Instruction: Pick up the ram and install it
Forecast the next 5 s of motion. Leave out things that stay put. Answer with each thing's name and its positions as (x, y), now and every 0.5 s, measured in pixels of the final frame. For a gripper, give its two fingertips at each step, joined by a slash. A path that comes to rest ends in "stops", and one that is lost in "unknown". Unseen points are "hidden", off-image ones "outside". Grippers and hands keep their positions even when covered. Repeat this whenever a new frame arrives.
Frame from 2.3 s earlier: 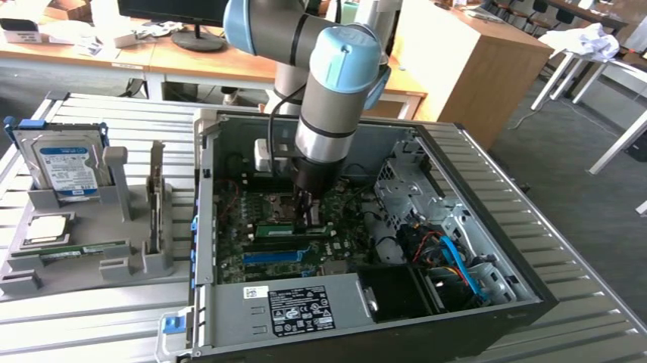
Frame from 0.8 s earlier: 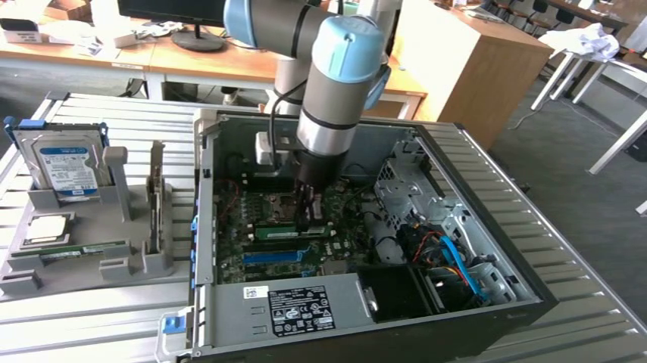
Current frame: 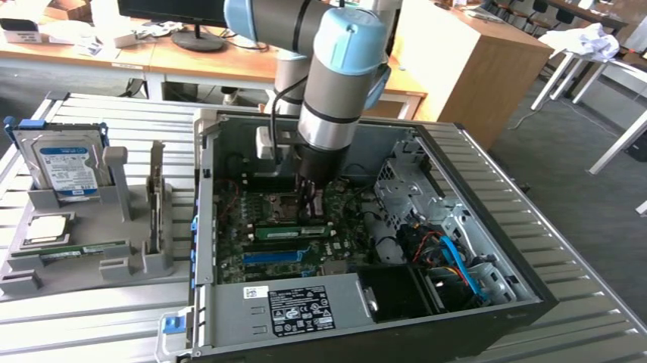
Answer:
gripper: (301, 223)/(301, 224) (309, 223)/(309, 224) (320, 223)/(320, 223) (332, 223)/(332, 223) (342, 222)/(342, 222) (349, 222)/(350, 222) (353, 219)/(353, 219) stops

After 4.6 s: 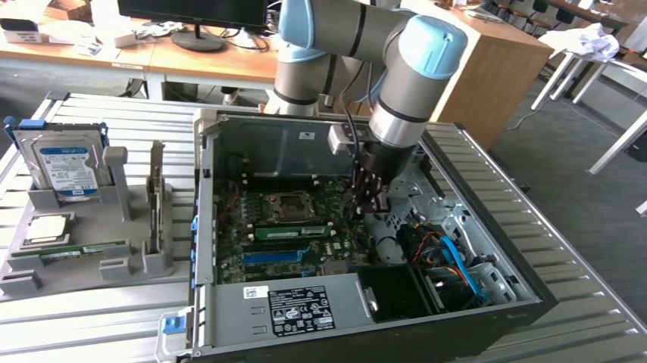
gripper: (356, 219)/(356, 219) (358, 216)/(358, 216) (361, 214)/(361, 214) (362, 213)/(362, 214) (362, 213)/(362, 213) (362, 213)/(362, 213) (360, 214)/(360, 214) (354, 214)/(354, 215) (350, 215)/(350, 215) (343, 216)/(343, 216) (338, 217)/(338, 217)

